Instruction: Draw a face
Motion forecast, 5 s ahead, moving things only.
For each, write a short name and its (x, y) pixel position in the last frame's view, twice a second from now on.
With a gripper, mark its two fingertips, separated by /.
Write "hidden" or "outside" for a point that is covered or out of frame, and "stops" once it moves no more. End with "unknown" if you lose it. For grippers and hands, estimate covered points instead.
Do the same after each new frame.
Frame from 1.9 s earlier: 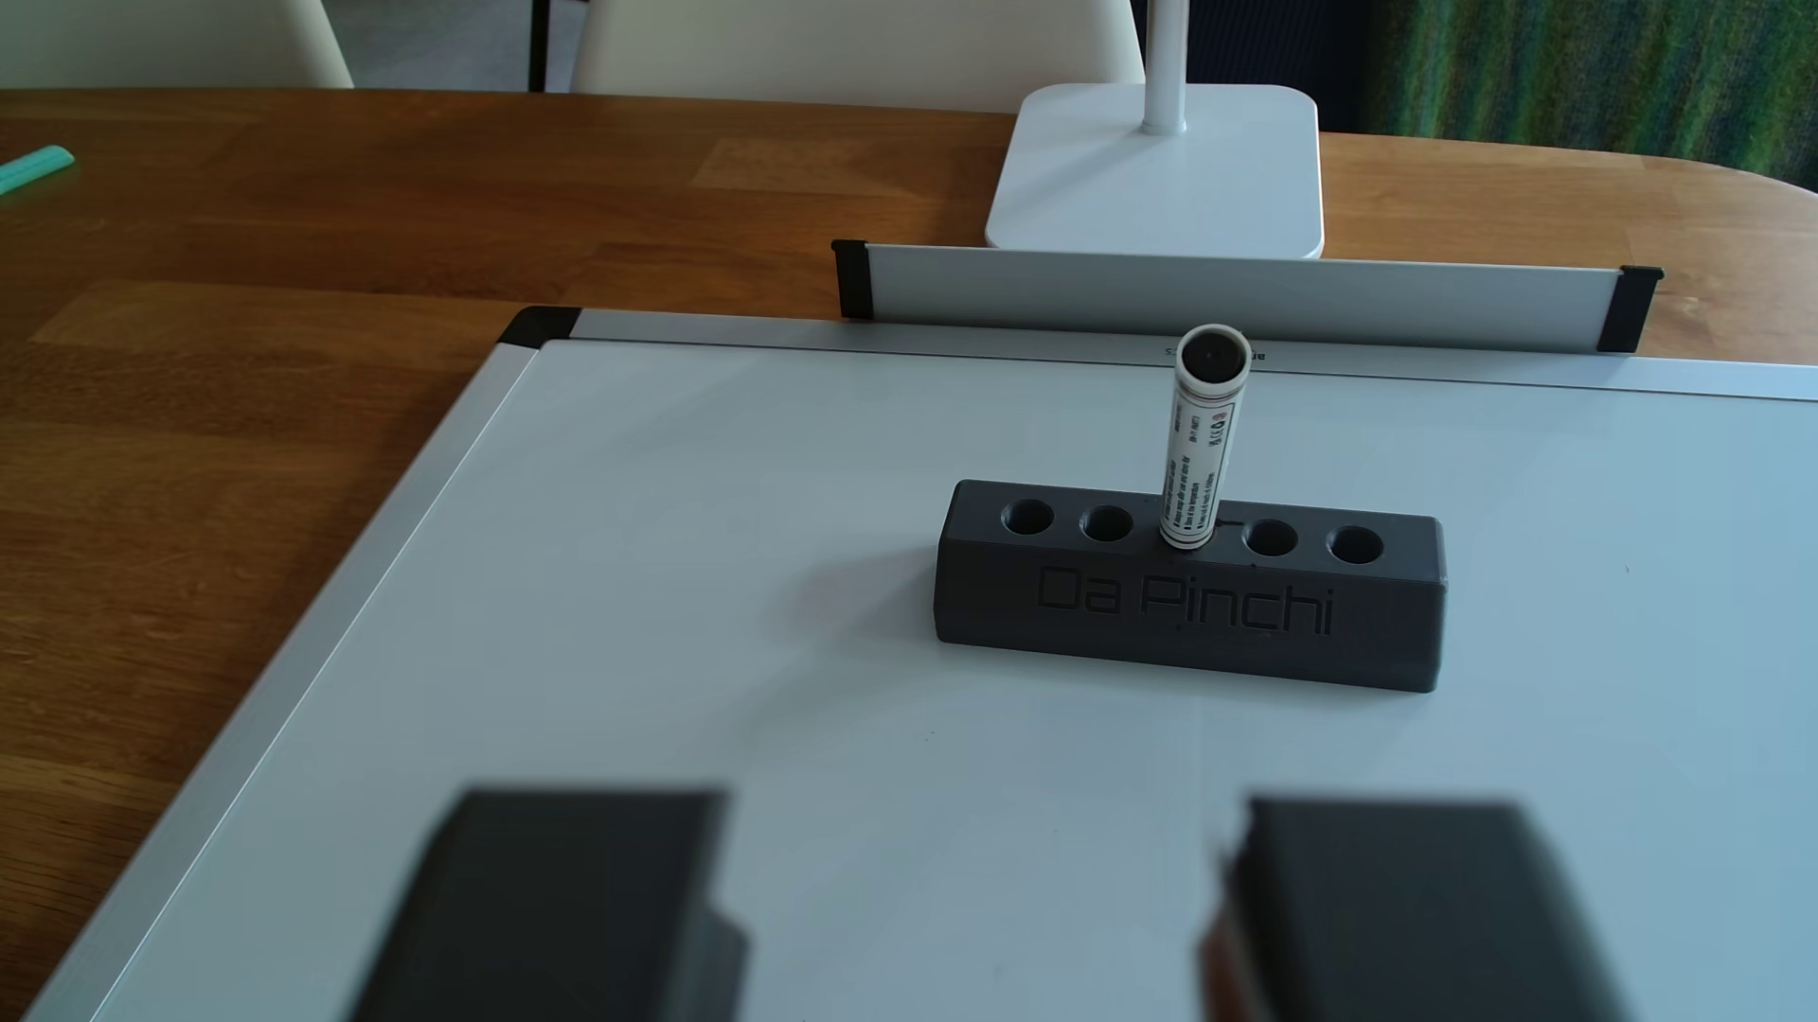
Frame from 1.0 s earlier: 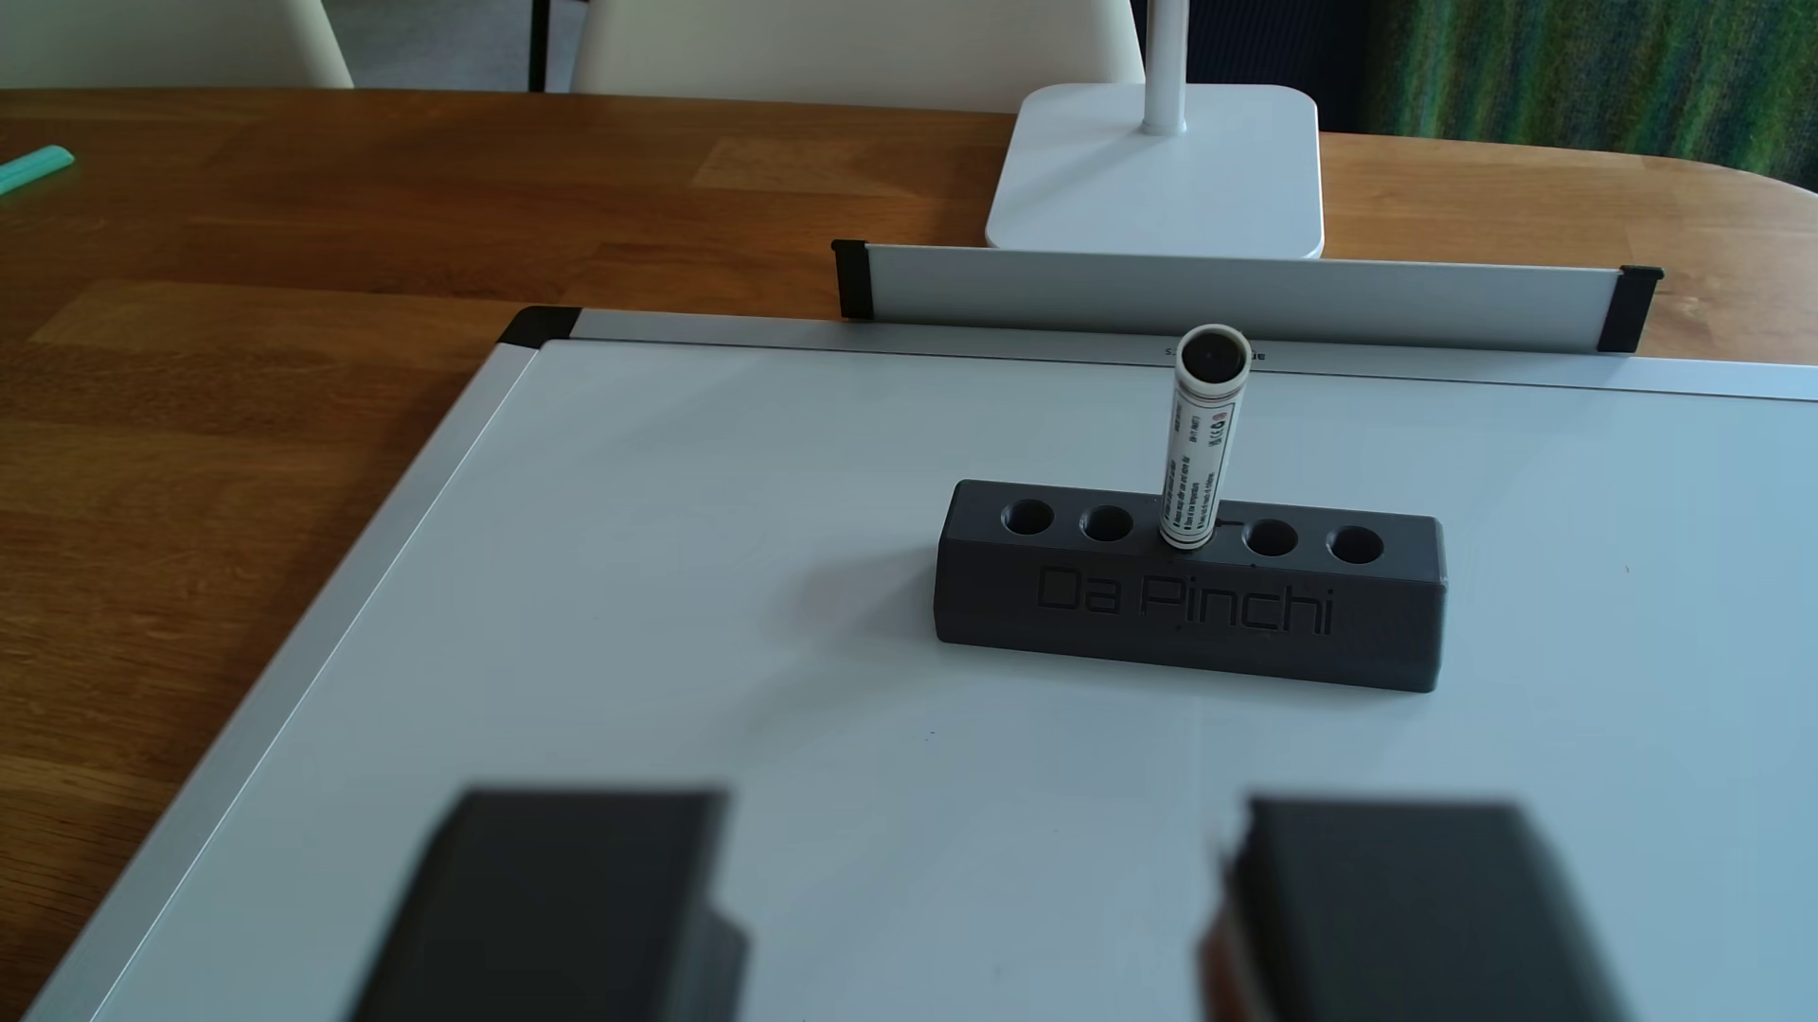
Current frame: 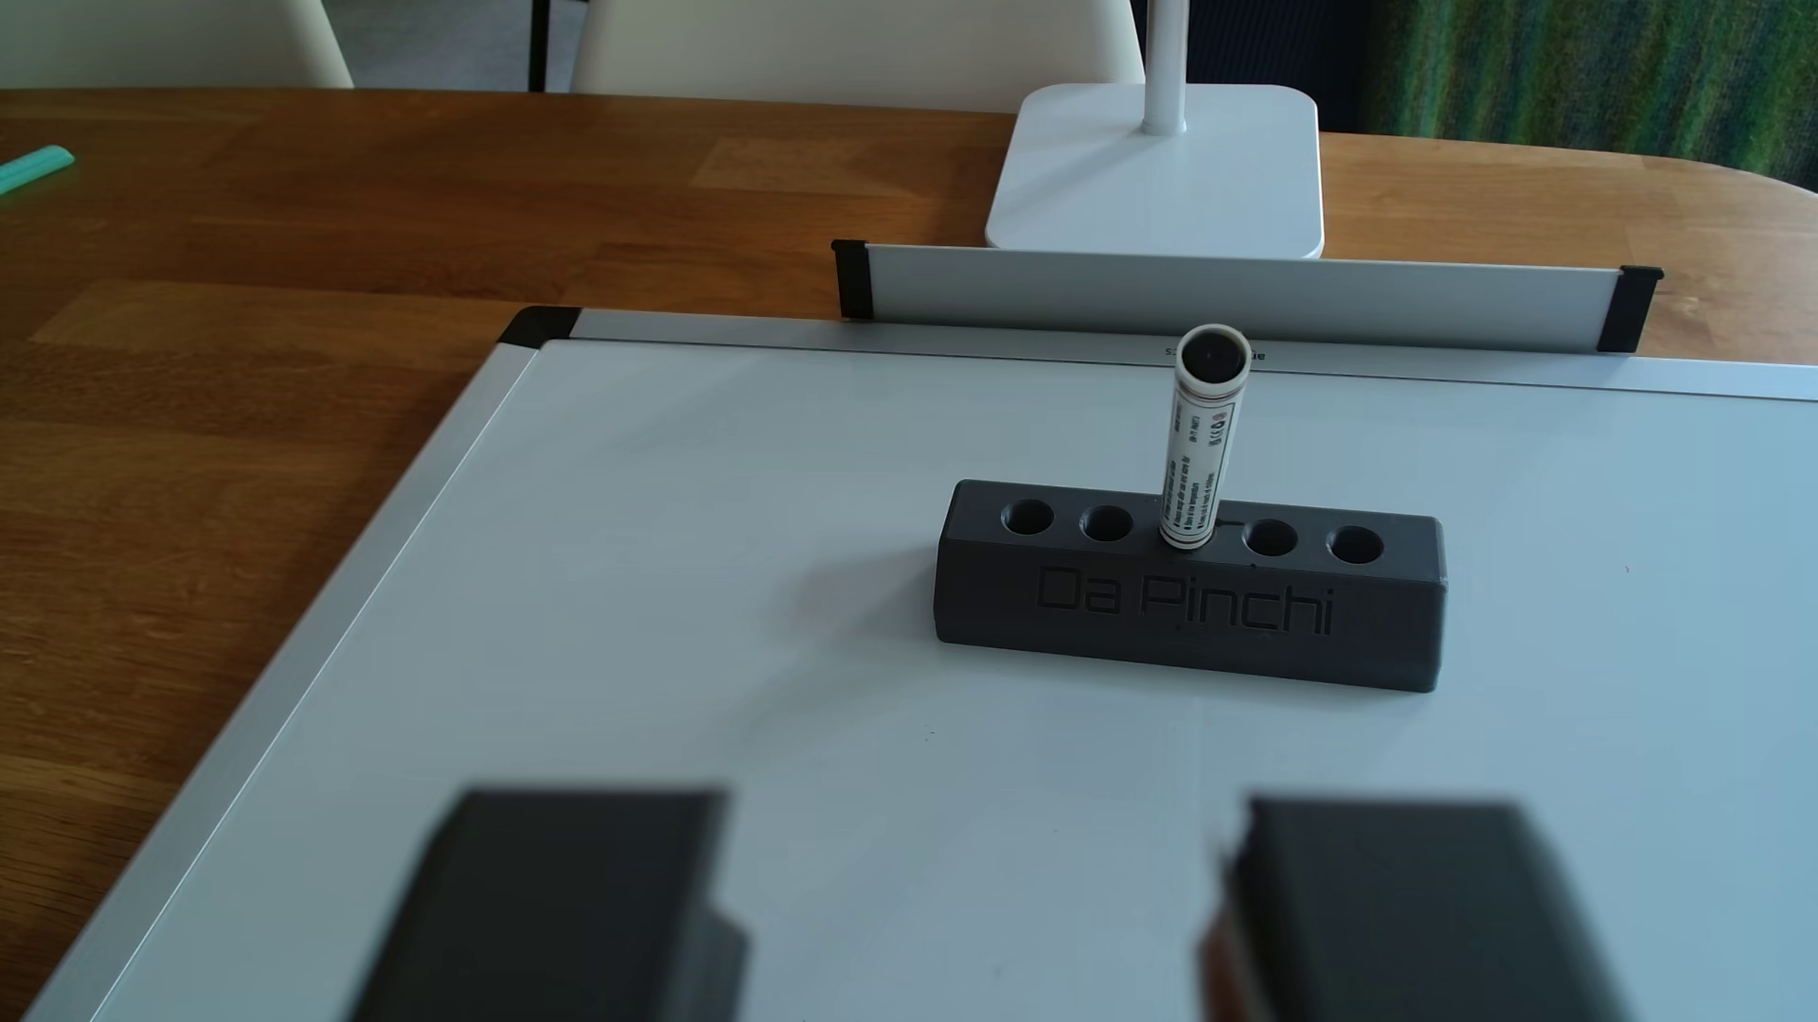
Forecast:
whiteboard marker: (1202, 446) (1202, 446) (1202, 440) (1148, 519) (1095, 599) (1045, 792) (1077, 911) (832, 923) (874, 836) (916, 750) (955, 685)

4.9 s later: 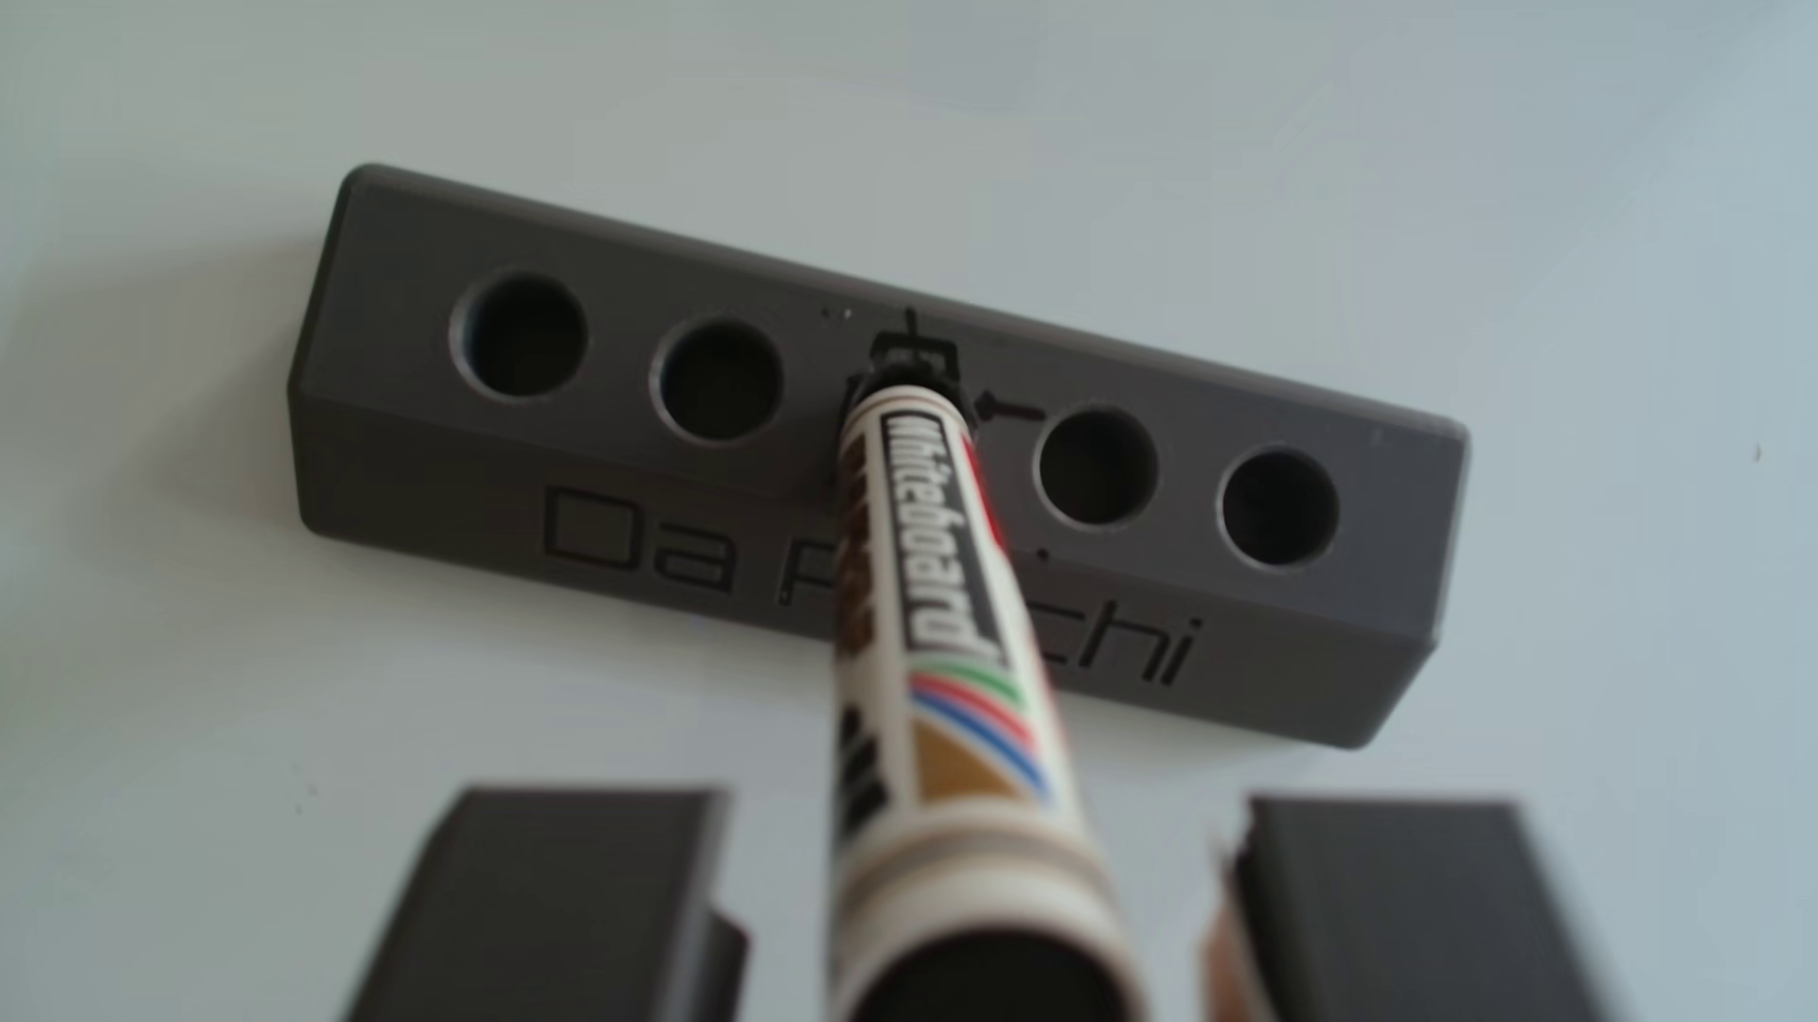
whiteboard marker: (949, 681) (980, 700) (972, 667) (959, 631) (968, 635) (977, 639) (987, 642) (998, 642) (1000, 660) (995, 691) (992, 711)
black two-finger gripper: (716, 795)/(1256, 803) (716, 795)/(1256, 803) (716, 795)/(1256, 803) (716, 795)/(1256, 803) (717, 795)/(1256, 803) (718, 795)/(1256, 803) (733, 796)/(1240, 803) (770, 797)/(1200, 801) (790, 798)/(1180, 800) (801, 798)/(1171, 799) (812, 797)/(1163, 798)

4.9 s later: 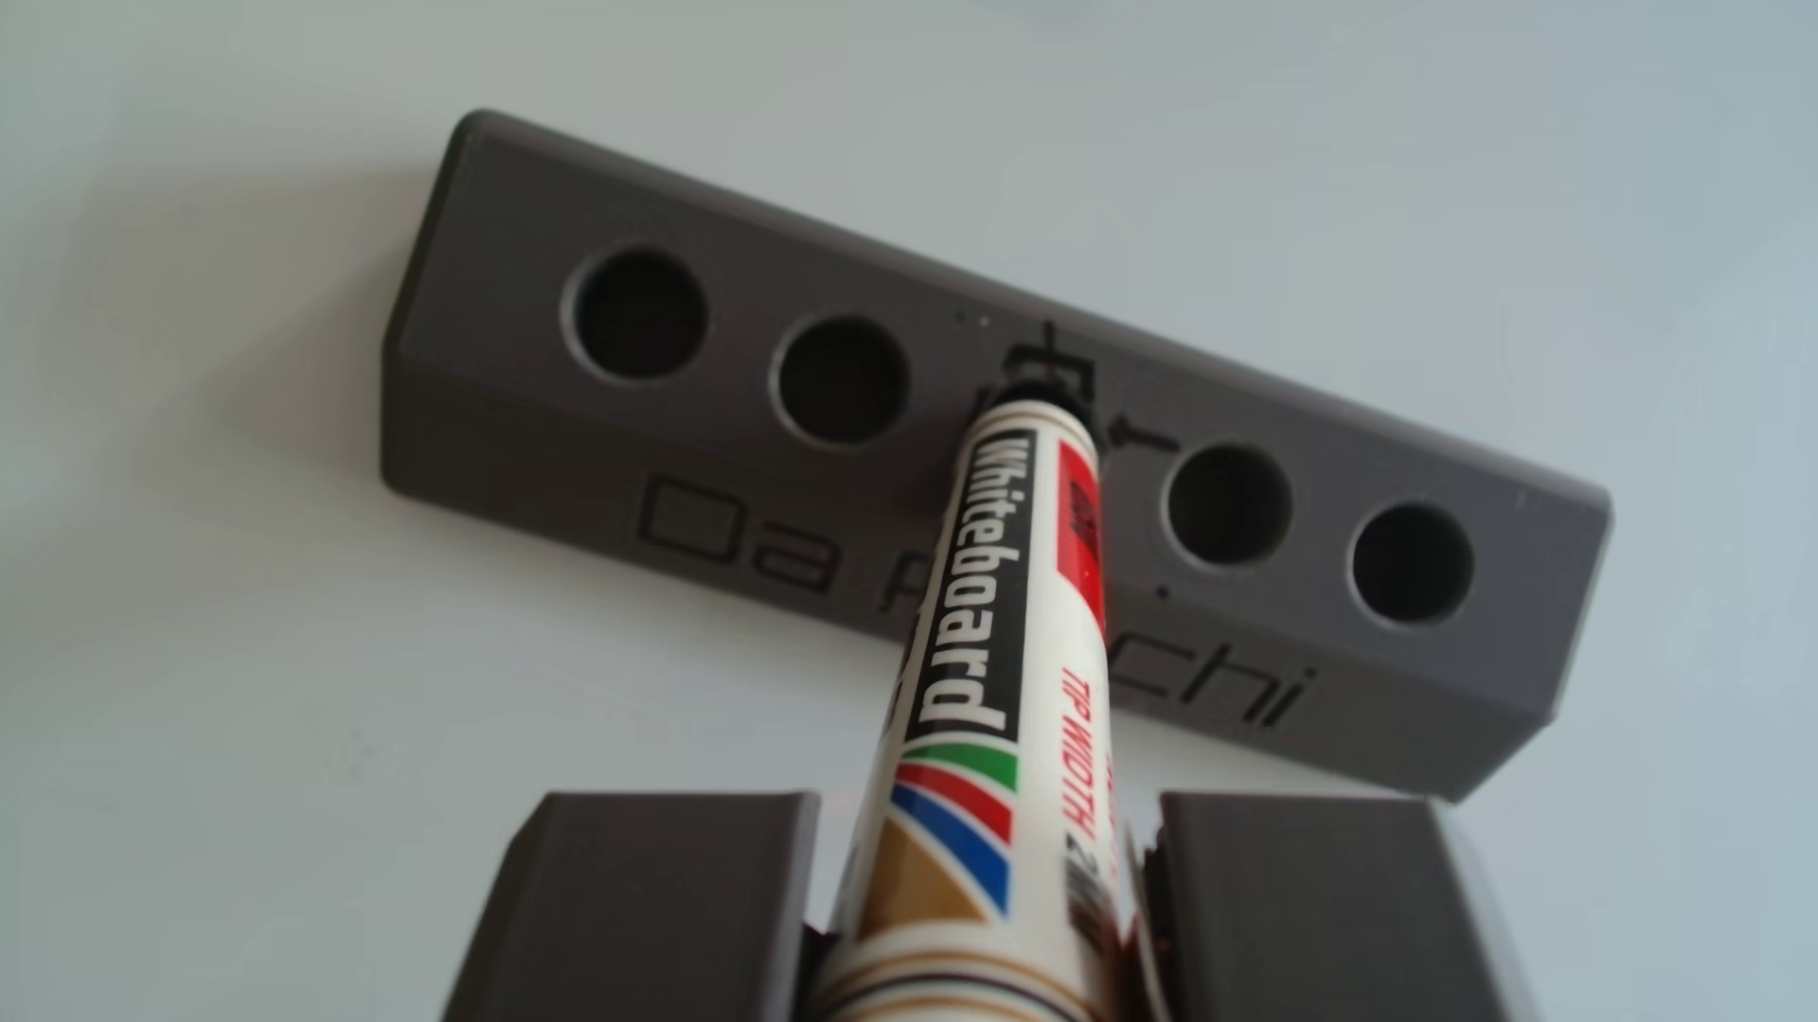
whiteboard marker: (991, 715) (995, 694) (995, 674) (990, 657) (986, 639) stops

